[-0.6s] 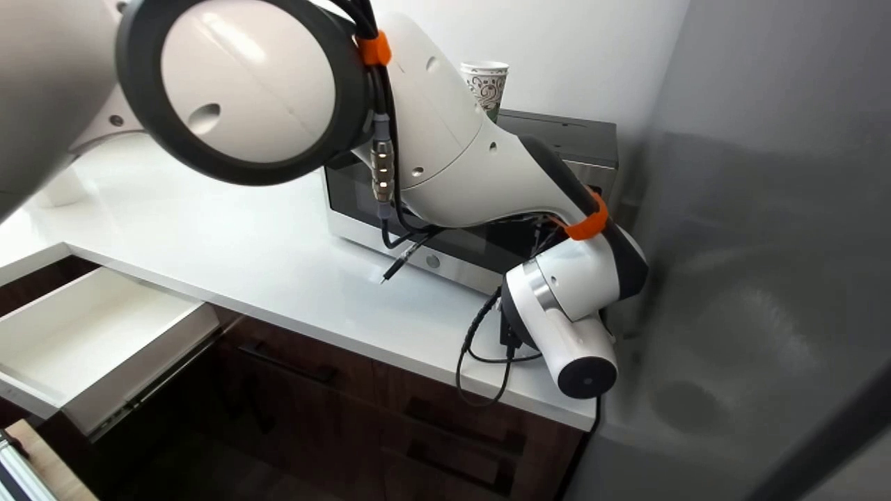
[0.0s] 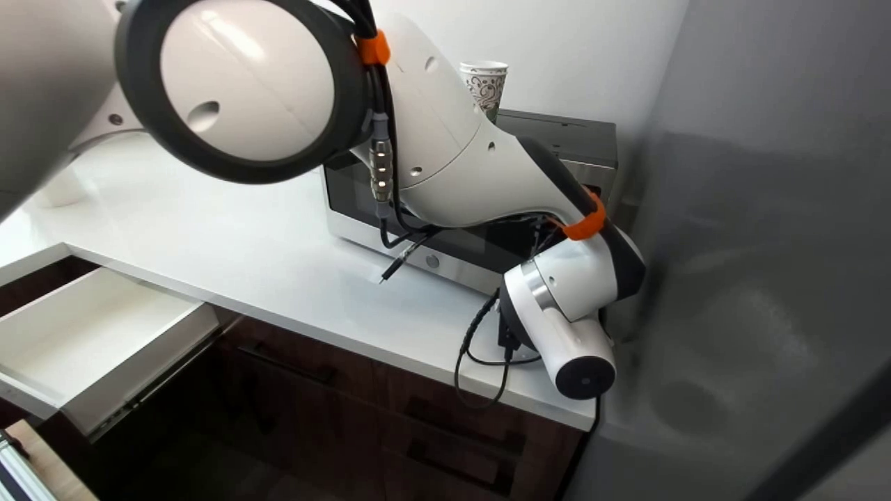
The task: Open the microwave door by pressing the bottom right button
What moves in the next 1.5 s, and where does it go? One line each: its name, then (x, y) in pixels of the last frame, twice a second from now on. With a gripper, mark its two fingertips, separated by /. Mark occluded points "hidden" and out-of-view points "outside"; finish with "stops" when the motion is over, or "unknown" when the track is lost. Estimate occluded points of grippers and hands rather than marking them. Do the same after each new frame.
gripper: (546, 280)/(547, 270) (544, 296)/(548, 274) (529, 343)/(541, 298) (483, 403)/(500, 349)

